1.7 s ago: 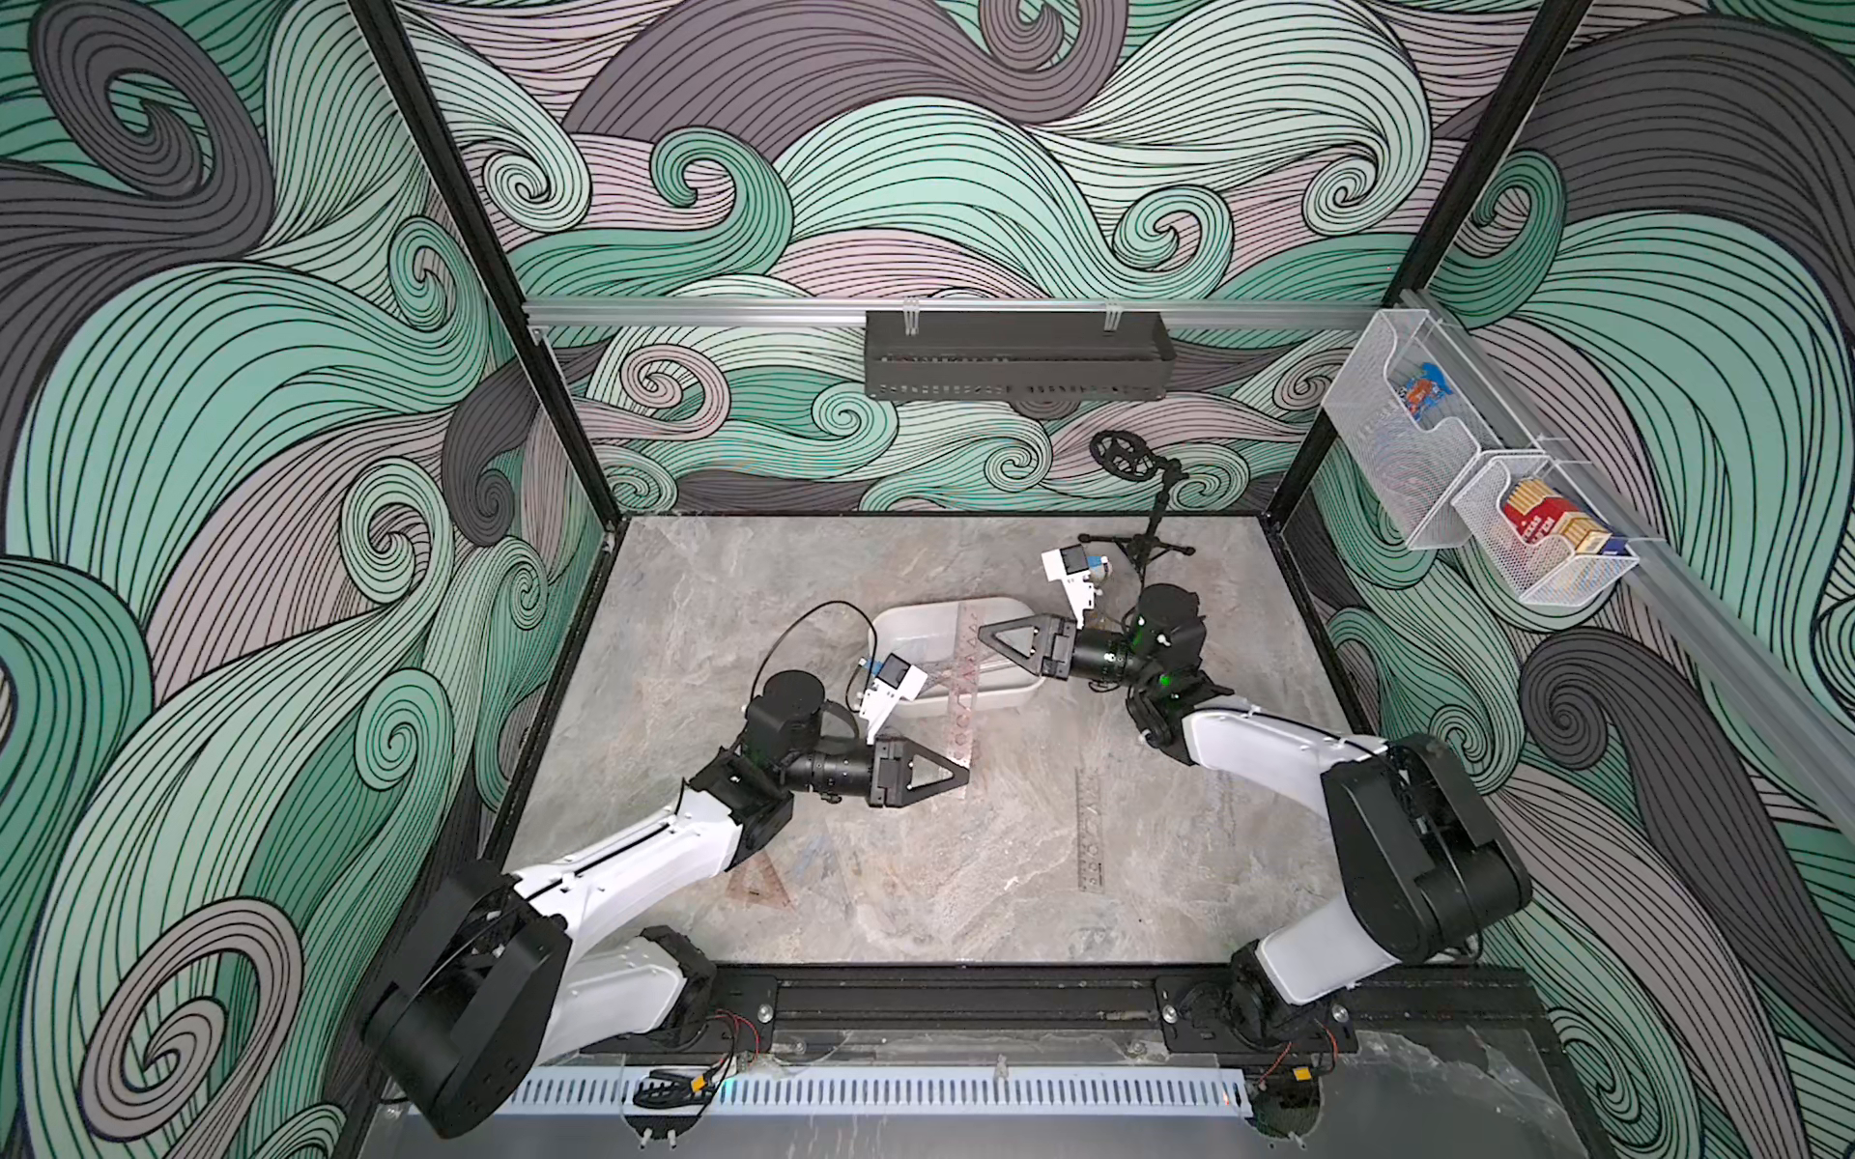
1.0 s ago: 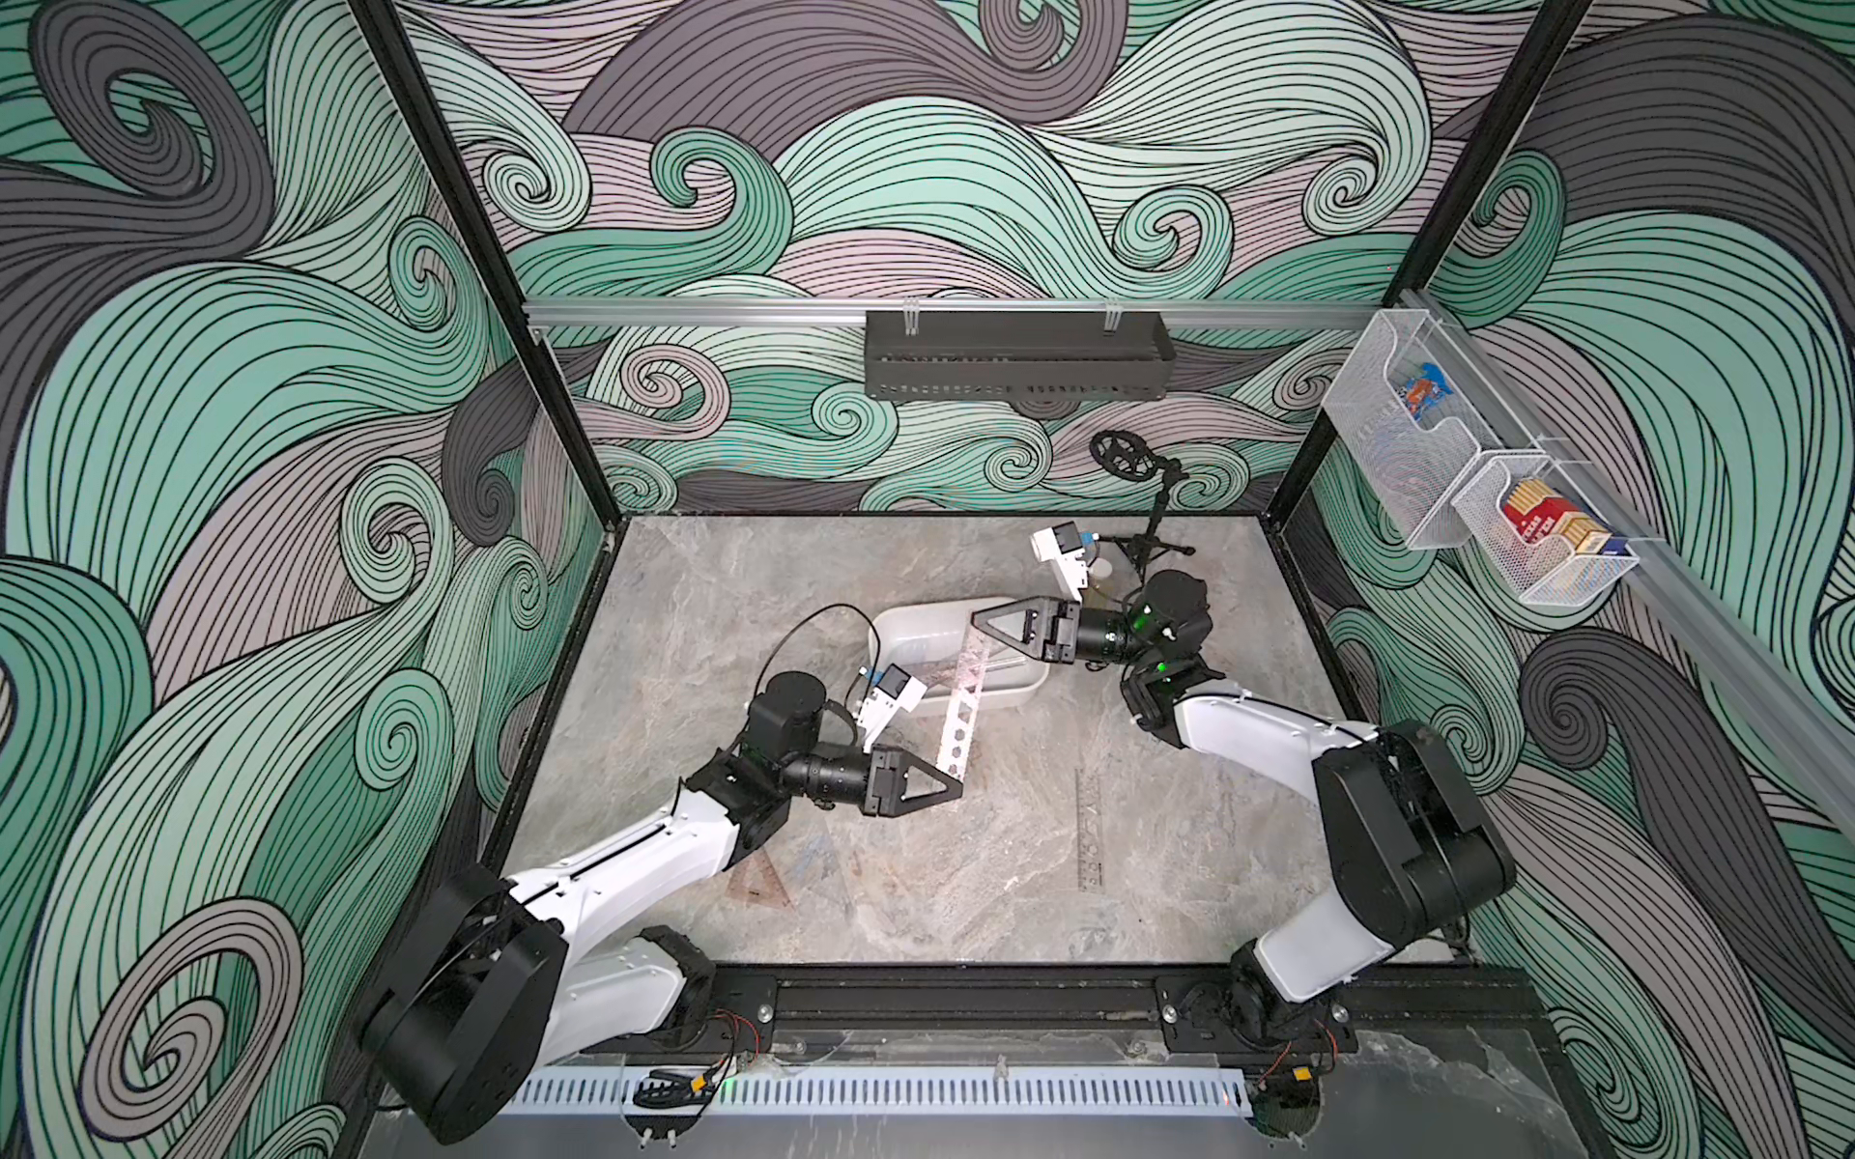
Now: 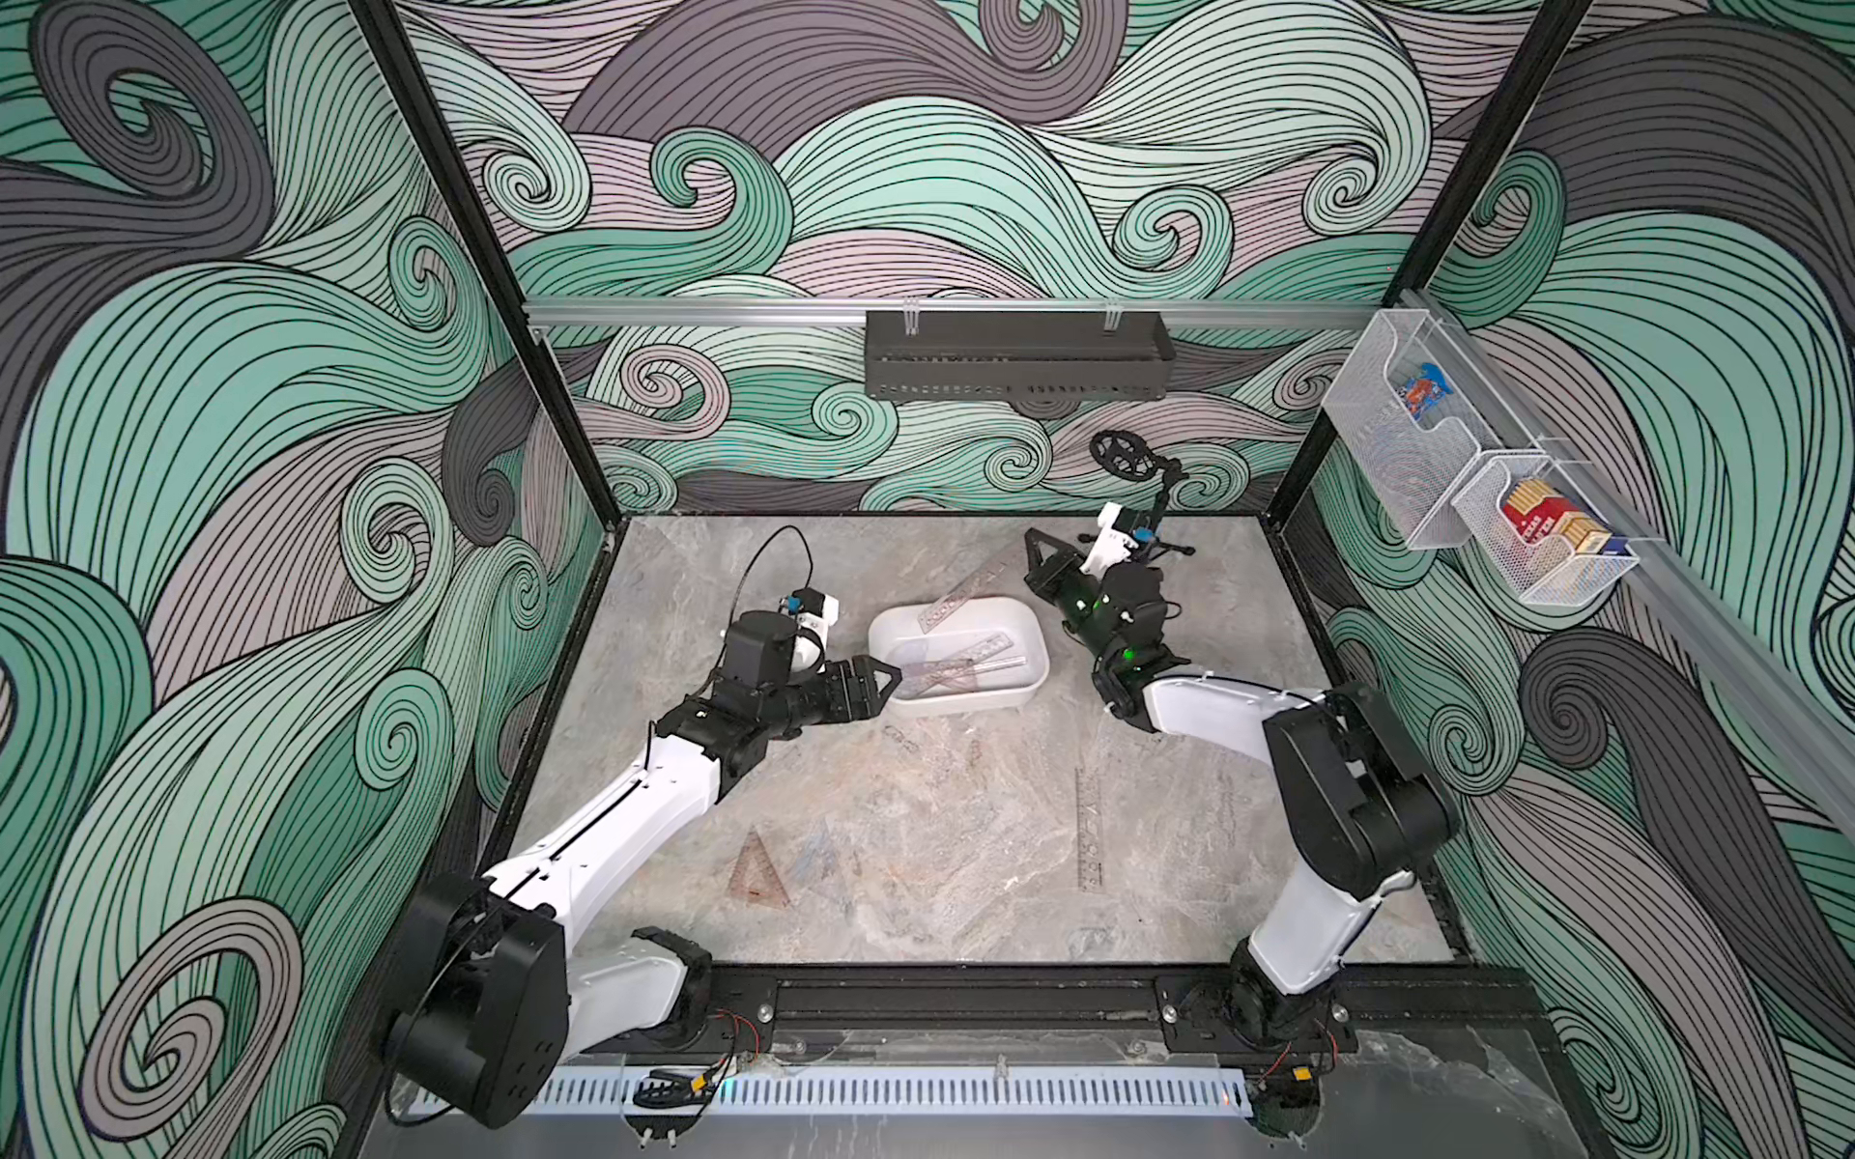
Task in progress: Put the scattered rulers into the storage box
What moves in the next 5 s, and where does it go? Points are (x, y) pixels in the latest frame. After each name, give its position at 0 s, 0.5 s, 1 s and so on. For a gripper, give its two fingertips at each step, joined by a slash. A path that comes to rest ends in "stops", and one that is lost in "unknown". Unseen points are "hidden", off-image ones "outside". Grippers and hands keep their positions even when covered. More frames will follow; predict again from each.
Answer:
pink stencil ruler: (959, 594) (942, 627) (932, 649) (948, 662) stops
clear straight ruler: (1090, 826) (1090, 826) (1090, 826) (1090, 826) (1090, 826) (1090, 826) (1060, 828) (1010, 841) (1001, 844) (993, 848) (963, 861)
robot's left gripper: (854, 680)/(898, 675) (851, 692)/(896, 686) (853, 694)/(897, 688) (852, 694)/(896, 687) (876, 736)/(917, 730) (875, 756)/(916, 750) stops
robot's right gripper: (1031, 532)/(1032, 532) (981, 575)/(982, 576) (970, 592)/(979, 595) (980, 558)/(1010, 566) (1045, 720)/(1075, 723) (1065, 831)/(1099, 835) (1033, 822)/(1070, 821) (966, 813)/(999, 807) (986, 813)/(1022, 807) (997, 867)/(1025, 861) (956, 871)/(978, 866)

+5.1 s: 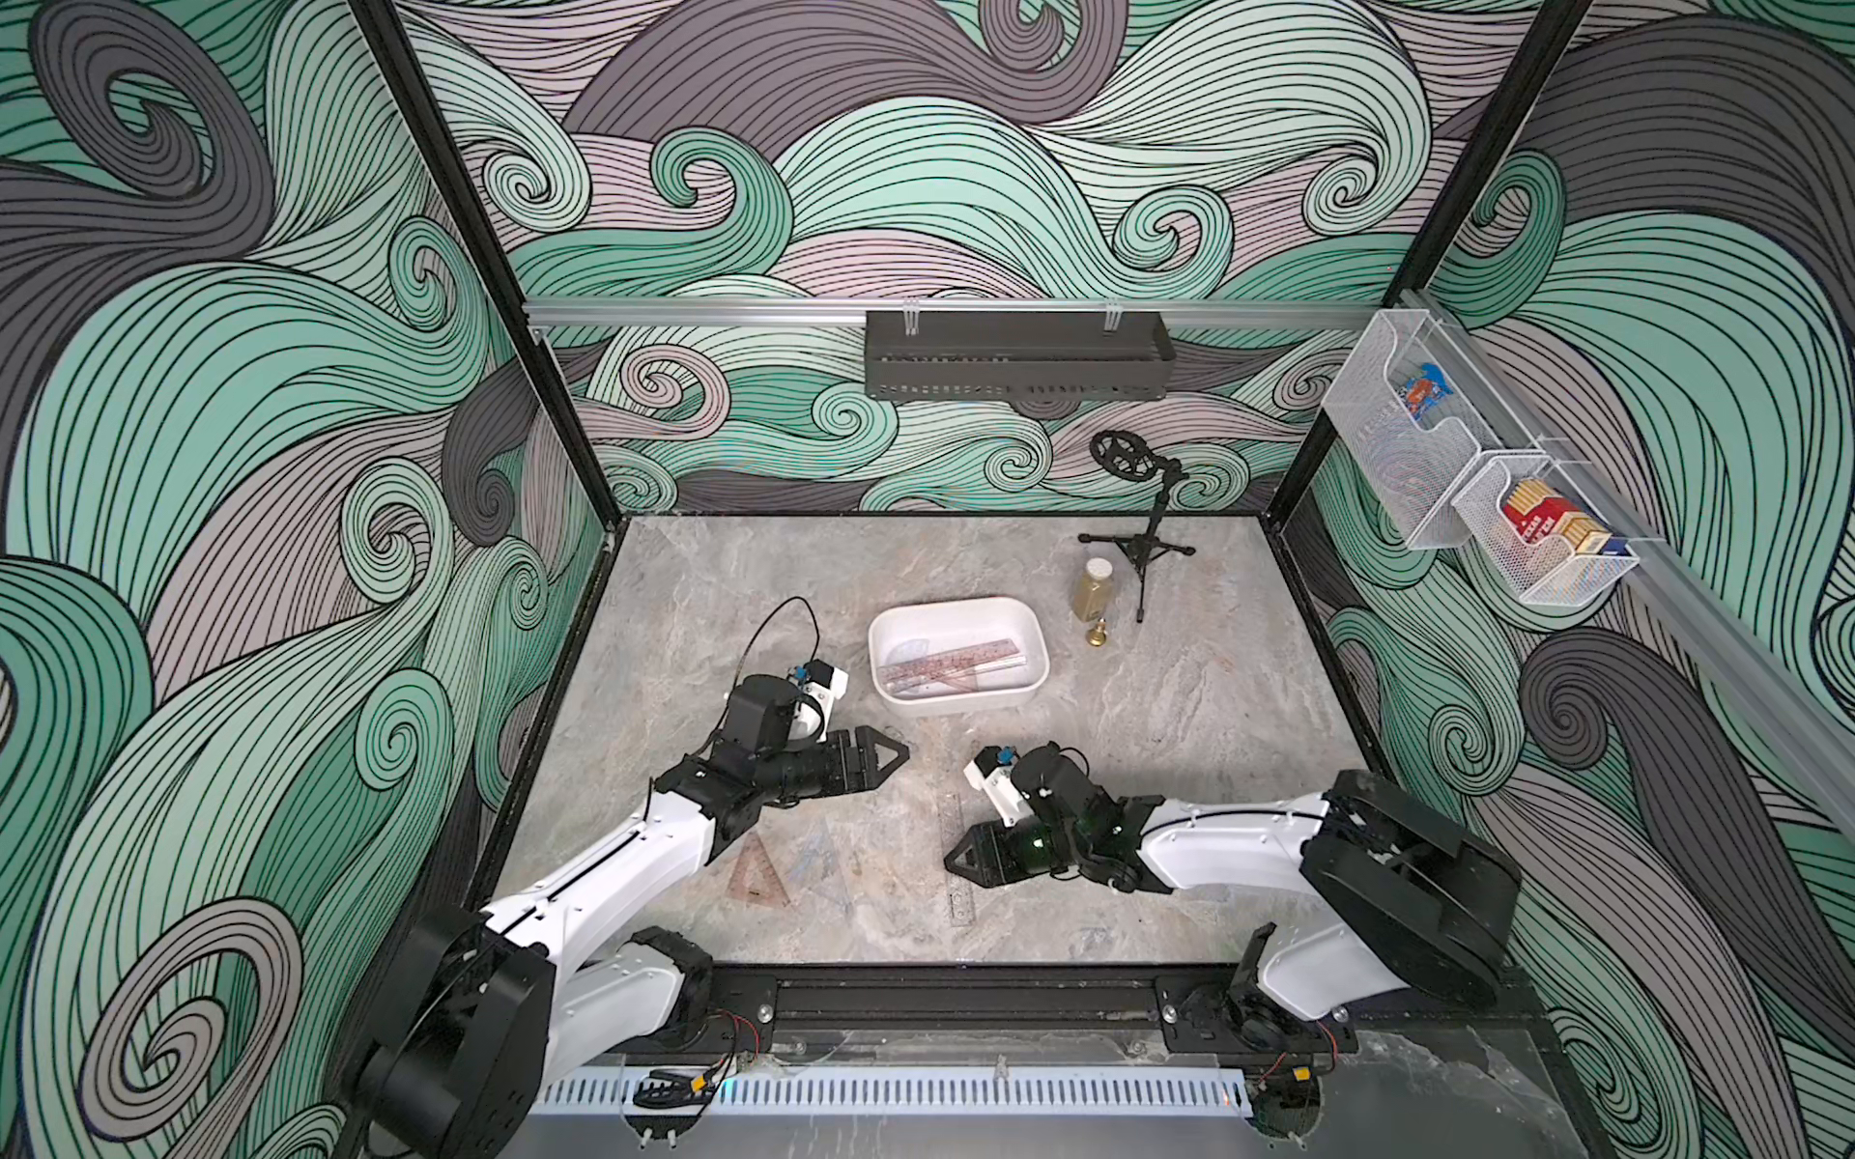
robot's left gripper: (867, 761)/(906, 753) (867, 763)/(905, 754) (876, 813)/(903, 801) (907, 825)/(921, 819) (909, 827)/(923, 821) (907, 832)/(922, 826) stops
robot's right gripper: (946, 865)/(968, 860) (932, 840)/(947, 836) (932, 820)/(934, 820) (951, 832)/(953, 831) (934, 828)/(935, 828) (934, 836)/(935, 835) stops

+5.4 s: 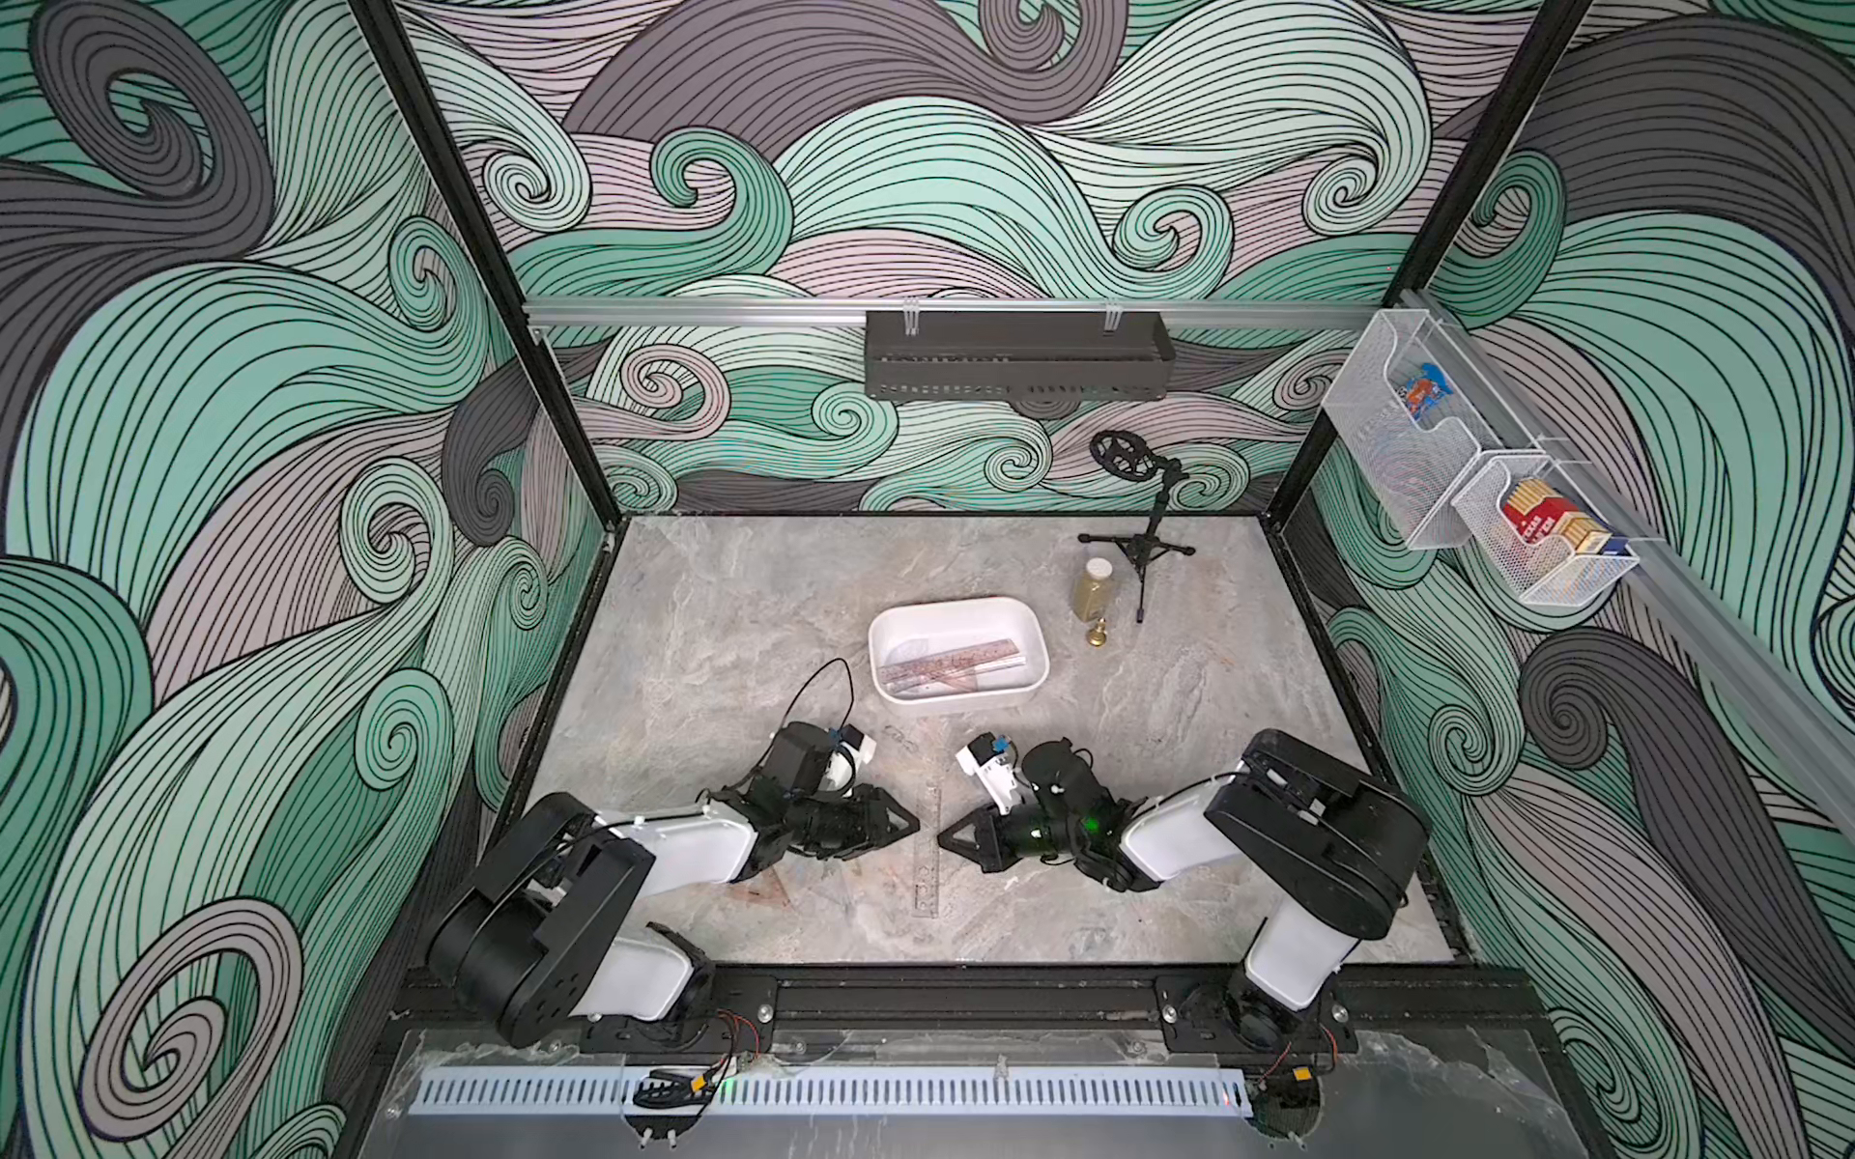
clear straight ruler: (927, 855) (927, 855) (927, 855) (936, 857) (953, 870) (962, 878) (962, 878) (962, 878) (962, 878) (961, 868) (959, 859)
robot's left gripper: (898, 834)/(917, 827) (895, 833)/(916, 824) (911, 831)/(930, 823) (921, 831)/(940, 823) (960, 845)/(979, 841) (918, 840)/(953, 835) (878, 897)/(926, 885) (887, 909)/(935, 894) (899, 907)/(945, 890) (897, 872)/(945, 856) (880, 849)/(931, 835)
robot's right gripper: (940, 841)/(941, 840) (935, 840)/(936, 840) (934, 839)/(935, 839) (958, 844)/(959, 843) (994, 808)/(1003, 806) (1006, 822)/(1021, 820) (1012, 837)/(1027, 834) stops

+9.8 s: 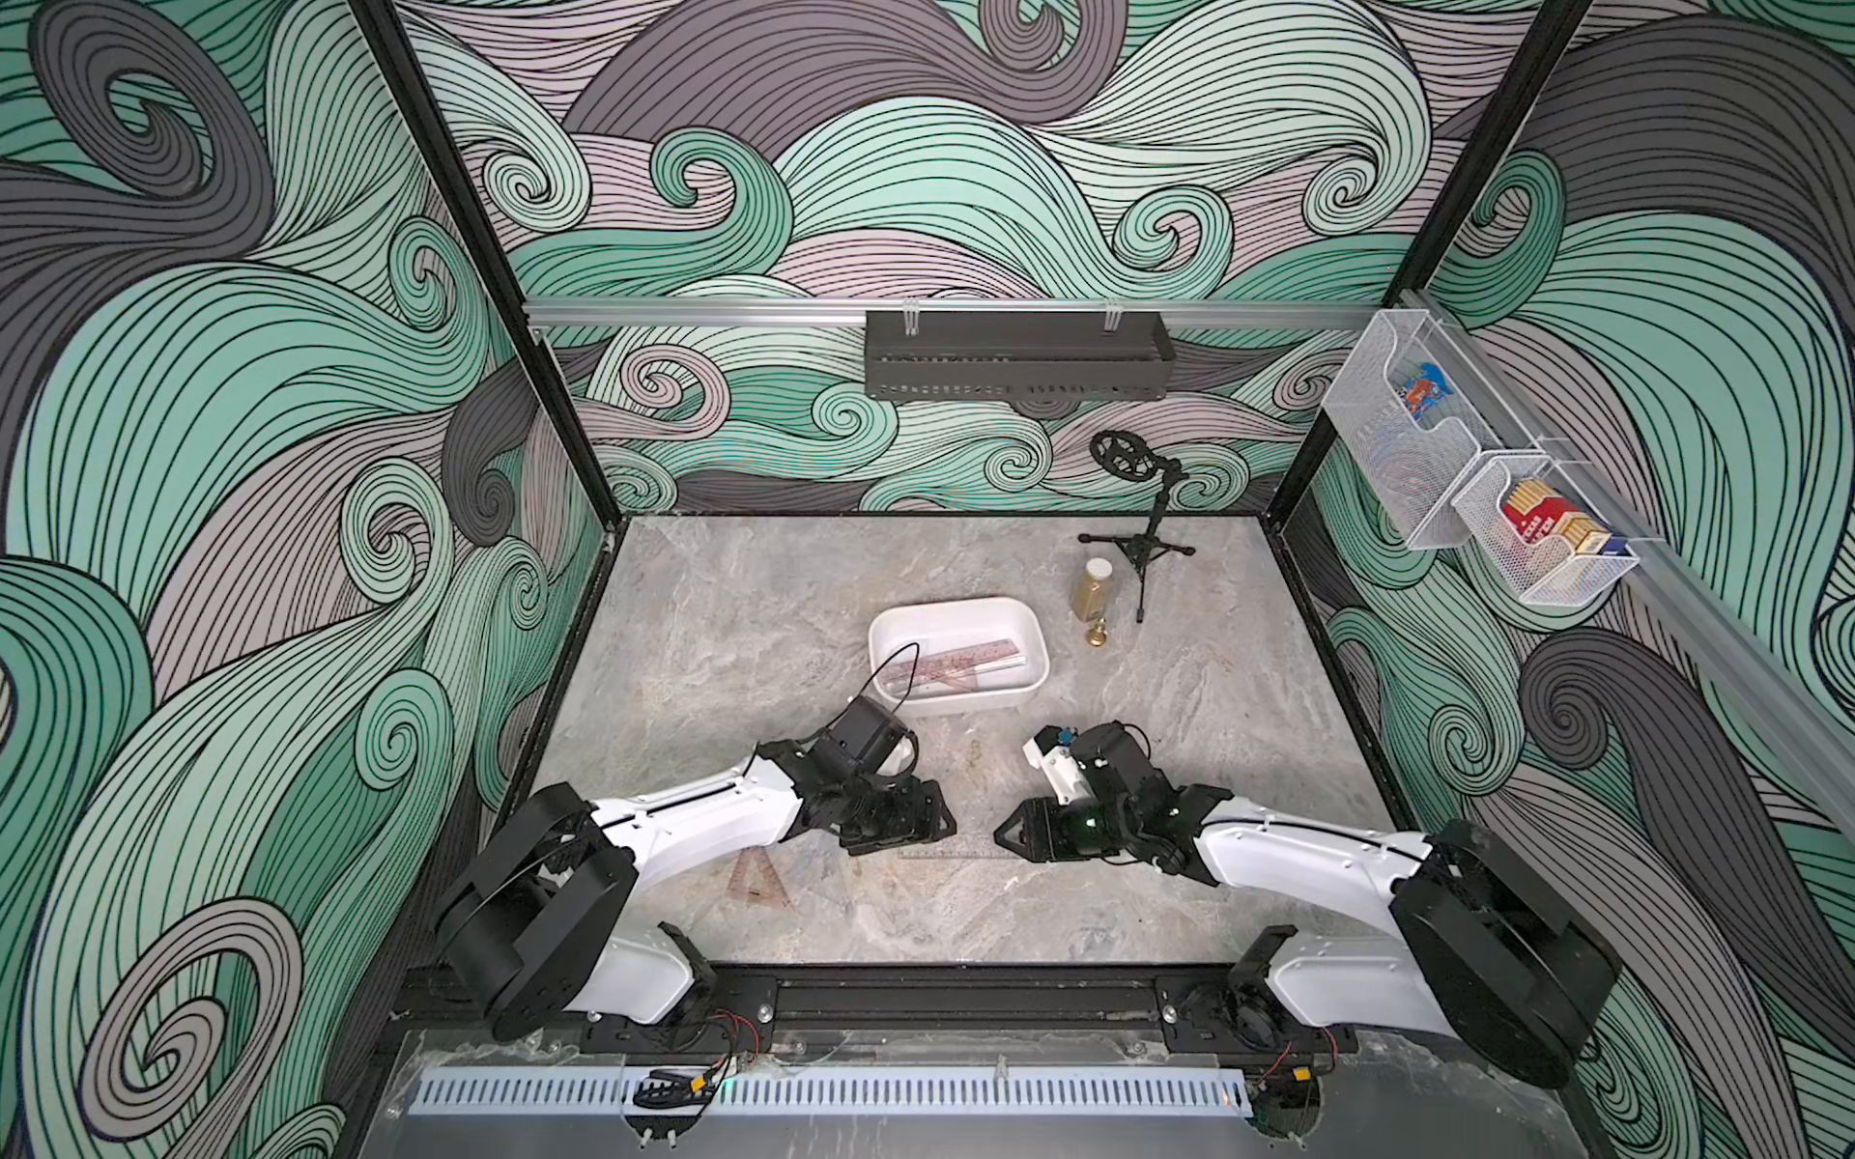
robot's left gripper: (903, 840)/(954, 830) (912, 829)/(962, 820) (913, 870)/(960, 860) (940, 821)/(983, 808) (920, 800)/(959, 785) (915, 810)/(954, 794) (919, 812)/(956, 796) (928, 819)/(964, 803) stops
robot's right gripper: (995, 838)/(1020, 838) (999, 820)/(1023, 818) (993, 844)/(1014, 837) (987, 858)/(998, 855) (979, 817)/(982, 817) (972, 822)/(973, 822) (979, 822)/(980, 821) (985, 830)/(986, 830) (961, 845)/(962, 844) (962, 867)/(964, 867) (965, 889)/(966, 887)

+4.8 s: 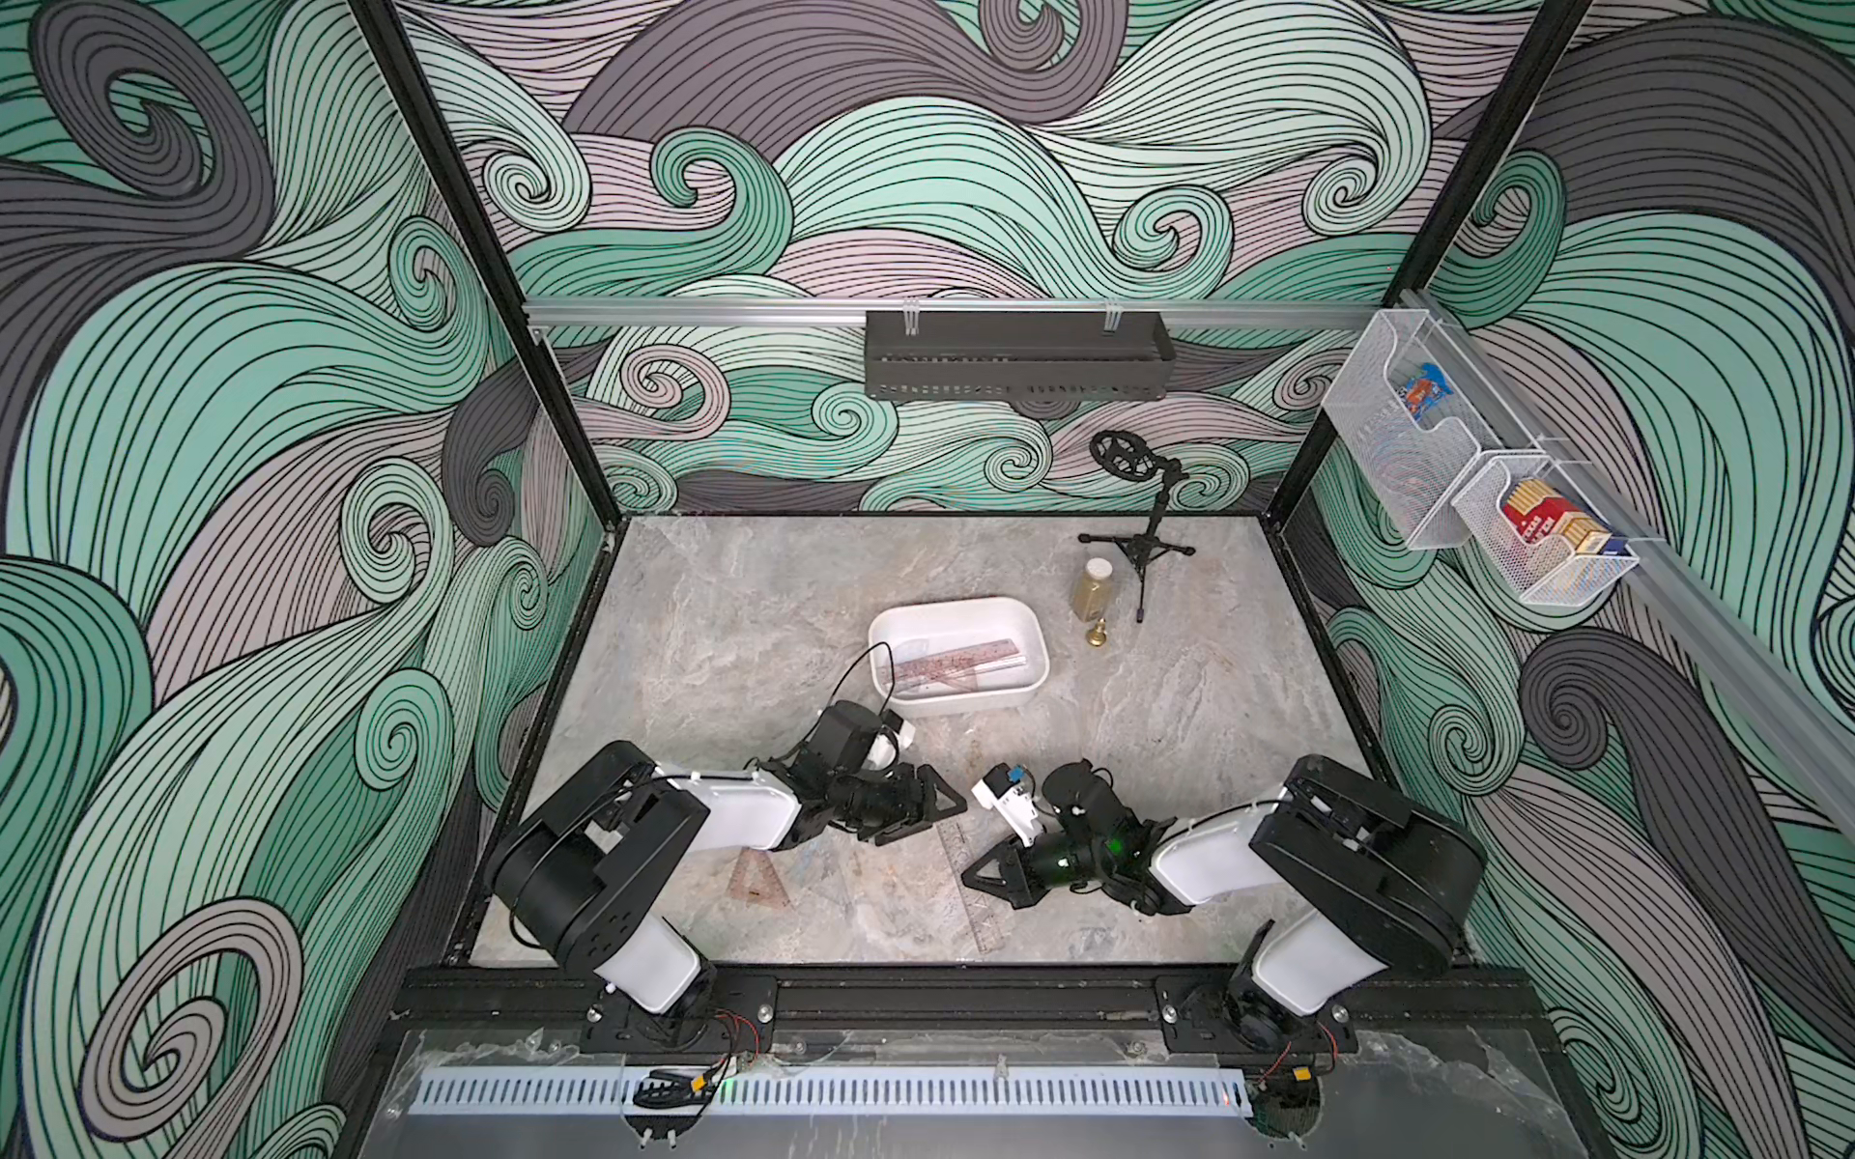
robot's left gripper: (931, 824)/(964, 808) (933, 826)/(966, 810) (933, 826)/(966, 811) (930, 835)/(964, 824) (974, 835)/(1011, 833) (975, 844)/(1011, 844) (971, 849)/(1006, 849) (966, 851)/(1003, 851) (963, 841)/(1004, 840) (963, 831)/(1005, 830) (959, 817)/(1003, 814)
robot's right gripper: (965, 882)/(967, 881) (965, 895)/(966, 894) (958, 899)/(969, 892) (993, 915)/(1011, 907) (1005, 929)/(1023, 926) (1003, 957)/(1021, 955) (1007, 954)/(1015, 953) (992, 937)/(996, 936) (992, 946)/(995, 945) (995, 959)/(998, 958) (994, 961)/(997, 960)

